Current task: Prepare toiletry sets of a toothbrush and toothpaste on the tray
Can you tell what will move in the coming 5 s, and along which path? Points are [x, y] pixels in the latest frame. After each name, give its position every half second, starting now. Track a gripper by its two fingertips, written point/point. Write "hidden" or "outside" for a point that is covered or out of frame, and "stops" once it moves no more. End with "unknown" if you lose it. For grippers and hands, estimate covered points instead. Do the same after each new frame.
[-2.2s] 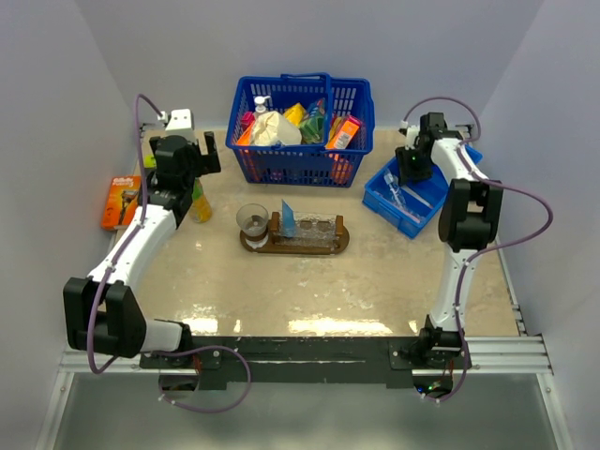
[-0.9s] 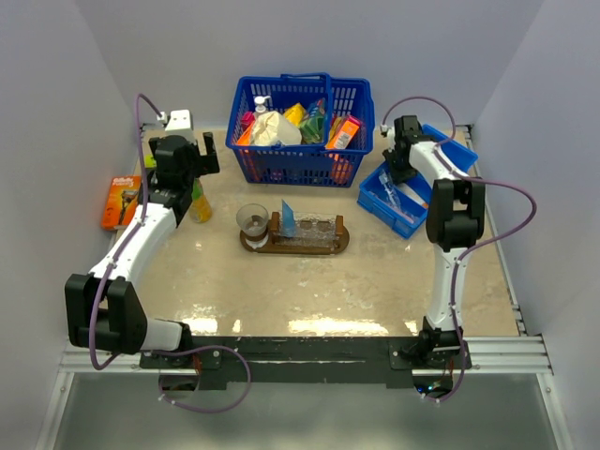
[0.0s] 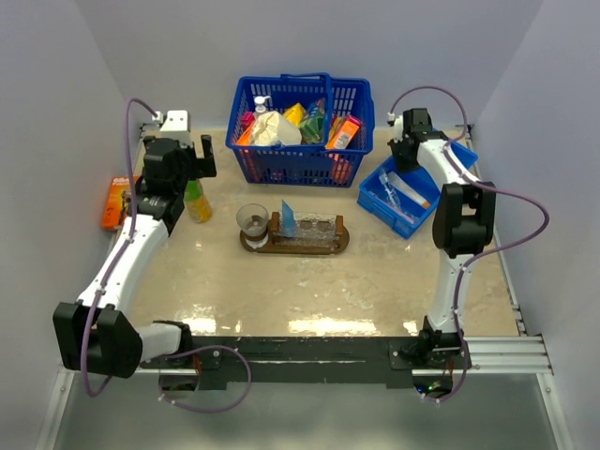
white toothpaste tube with orange cap: [409, 190] [409, 190] [410, 190] [411, 191] [411, 191] [400, 170] [388, 144] [366, 146] [318, 164] [284, 174] [280, 172]
robot's left gripper: [173, 155]/[209, 154] [175, 156]/[211, 156] [178, 159]/[213, 159] [178, 159]/[213, 160] [179, 159]/[214, 160] [178, 161]/[214, 163] [174, 160]/[210, 162] [195, 175]/[229, 186] [277, 159]/[300, 182] [280, 173]/[300, 190] [287, 181]/[291, 185]
robot's right gripper: [400, 172]/[404, 171] [396, 187]/[408, 183] [398, 188]/[411, 184] [402, 188]/[407, 186] [404, 185]/[404, 185] [410, 167]/[410, 167] [399, 132]/[399, 132] [383, 134]/[383, 134] [304, 164]/[304, 164] [280, 169]/[280, 169] [278, 168]/[280, 167]

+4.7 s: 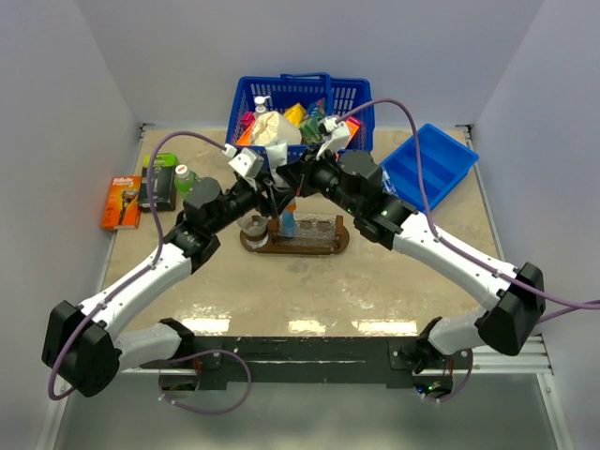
white toothpaste tube with orange cap: [281, 172] [278, 172] [286, 189] [292, 201] [292, 201] [292, 205] [292, 210] [292, 211] [295, 207] [316, 196] [309, 204]
robot's left gripper: [283, 177]/[298, 189] [287, 183]/[288, 184] [295, 200]/[296, 202] [301, 212]/[302, 214] [300, 213]/[301, 215] [301, 218]/[302, 220] [300, 221]/[301, 223] [300, 223]/[301, 226] [297, 211]/[303, 237] [246, 170]/[272, 193] [215, 167]/[249, 178]
robot's right gripper: [279, 168]/[279, 168] [272, 170]/[288, 165] [297, 165]/[316, 148] [273, 207]/[280, 188] [278, 198]/[281, 192] [281, 204]/[292, 185] [295, 189]/[309, 168] [290, 196]/[298, 182] [293, 190]/[293, 190] [325, 178]/[325, 178] [309, 192]/[309, 192]

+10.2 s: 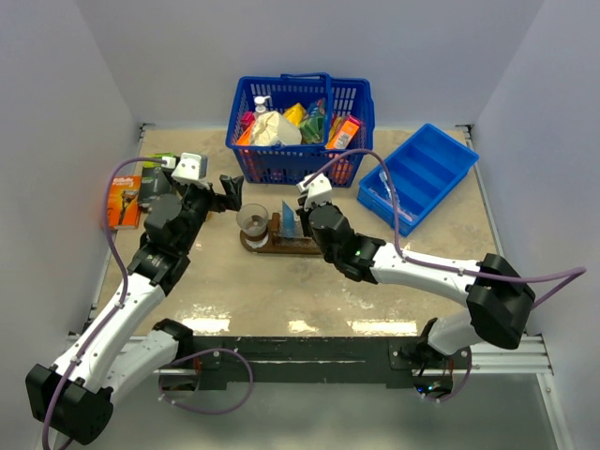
robot's right gripper: [303, 205]/[305, 205] [298, 207]/[313, 202] [298, 202]/[319, 195] [340, 173]/[358, 169] [388, 167]/[404, 167] [385, 177]/[398, 176] [382, 172]/[395, 169] [386, 178]/[397, 175] [381, 179]/[388, 177] stops

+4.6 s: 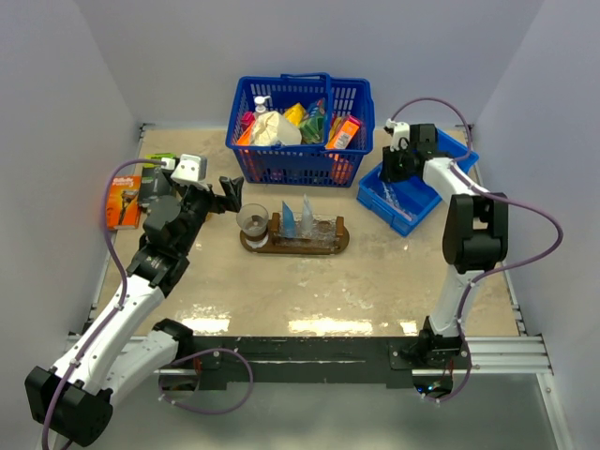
toothbrush in clear wrapper: [391, 192] [398, 183] [405, 173] [405, 168] [373, 177] [341, 186] [326, 192] [319, 196] [318, 199] [319, 200] [327, 199]
robot's left gripper: [206, 169]/[242, 177] [206, 169]/[242, 177] [206, 169]/[241, 177] [206, 169]/[241, 177] [206, 170]/[242, 177] [207, 170]/[243, 178] [208, 171]/[244, 178] [209, 171]/[244, 179] [208, 171]/[244, 179] [219, 171]/[252, 182] [287, 183]/[304, 210]
robot's right gripper: [381, 178]/[384, 177] [384, 173]/[387, 172] [403, 146]/[406, 146] [411, 135]/[415, 135] [390, 135]/[394, 134] [340, 154]/[343, 151] [317, 171]/[320, 168] [314, 178]/[317, 175] [313, 180]/[315, 178] [313, 183]/[316, 181] [322, 179]/[325, 177]

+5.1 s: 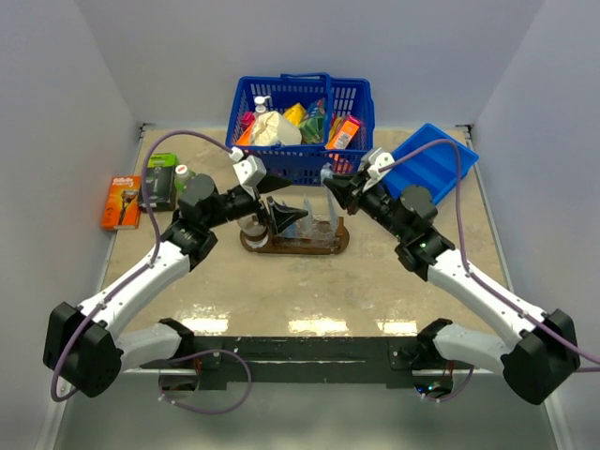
toothbrush in clear wrapper: [330, 198] [324, 212] [320, 217] [317, 221] [312, 221] [309, 221] [309, 221] [308, 221] [320, 210] [329, 200] [329, 199]
robot's left gripper: [293, 182]/[307, 211] [316, 195]/[321, 224] [323, 209]/[324, 217] [321, 216]/[321, 216] [317, 215]/[317, 215] [316, 216]/[316, 216] [315, 216]/[316, 217] [315, 215]/[315, 216] [308, 205]/[319, 222] [272, 173]/[297, 201] [232, 165]/[264, 178]
robot's right gripper: [326, 179]/[329, 176] [322, 192]/[324, 188] [315, 200]/[317, 197] [317, 197]/[326, 184] [326, 178]/[340, 168] [305, 201]/[320, 192] [303, 199]/[314, 194] [305, 199]/[313, 195] [307, 197]/[312, 194] [344, 172]/[351, 169] [327, 183]/[333, 180]

